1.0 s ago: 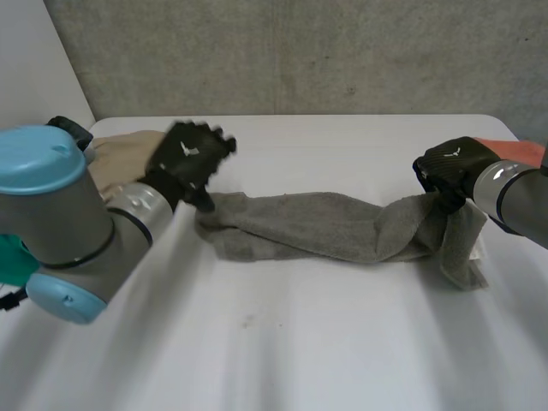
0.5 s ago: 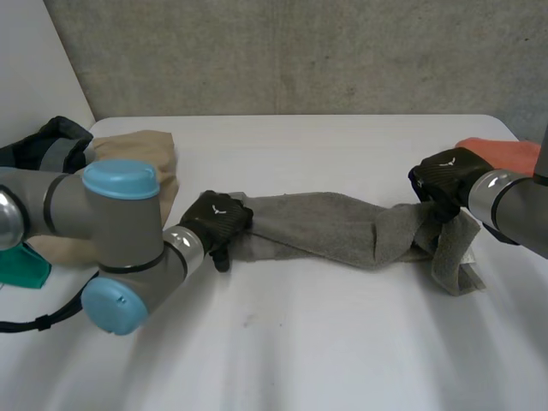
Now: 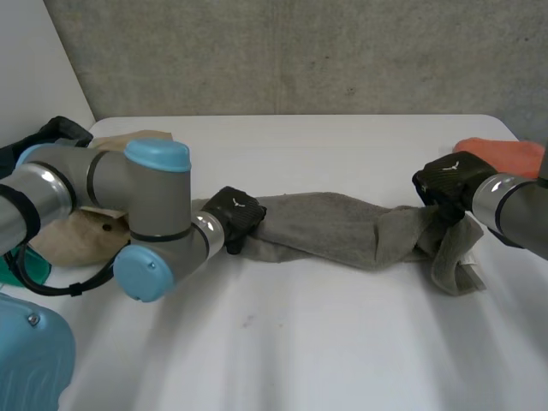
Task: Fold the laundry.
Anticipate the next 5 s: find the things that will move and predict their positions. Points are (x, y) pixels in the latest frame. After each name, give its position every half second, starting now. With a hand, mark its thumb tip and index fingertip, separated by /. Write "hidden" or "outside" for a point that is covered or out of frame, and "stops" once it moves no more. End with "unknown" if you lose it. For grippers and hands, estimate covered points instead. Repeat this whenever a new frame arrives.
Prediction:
grey towel: (342, 233) (327, 233) (322, 233) (324, 233) (317, 224) (307, 228) (300, 222) (293, 217) (289, 214) stops
left robot hand: (237, 248)/(259, 224) (203, 229)/(217, 207) (195, 228)/(216, 187) (224, 266)/(252, 235) (211, 205)/(224, 188) (195, 201)/(214, 182) (194, 222)/(214, 195) (193, 243)/(213, 209) (189, 256)/(211, 220) (183, 259)/(205, 227) (191, 258)/(208, 236)
right robot hand: (446, 222)/(429, 208) (419, 191)/(400, 161) (425, 206)/(403, 156) (445, 270)/(414, 218) (445, 265)/(412, 204) (407, 218)/(393, 200) (395, 228)/(381, 211) (382, 238)/(368, 222) (376, 244)/(362, 229) (378, 245)/(366, 229) (382, 252)/(365, 226)

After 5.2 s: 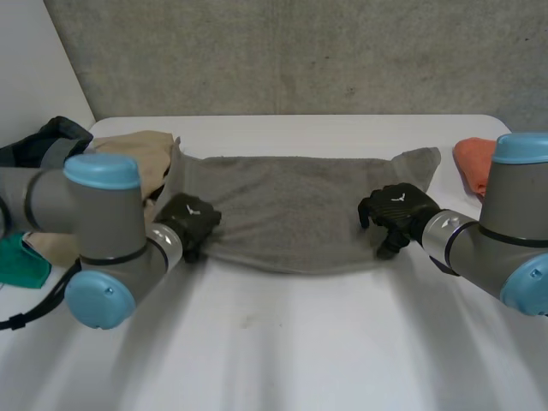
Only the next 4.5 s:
grey towel: (293, 211) (304, 204) (295, 202) (291, 200) (288, 193) (317, 205) (315, 135) (300, 98) (304, 151) (308, 203)
left robot hand: (194, 258)/(209, 240) (188, 201)/(200, 183) (176, 172)/(186, 157) (173, 172)/(182, 156) (171, 179)/(181, 163) (166, 213)/(180, 197) (166, 91)/(177, 75) (147, 129)/(157, 116) (147, 182)/(160, 167) (147, 234)/(162, 218)
right robot hand: (383, 254)/(365, 225) (444, 262)/(434, 237) (418, 248)/(401, 214) (408, 236)/(392, 207) (414, 209)/(402, 195) (516, 222)/(500, 207) (500, 104)/(494, 91) (467, 129)/(469, 116) (485, 185)/(480, 176) (503, 242)/(492, 236)

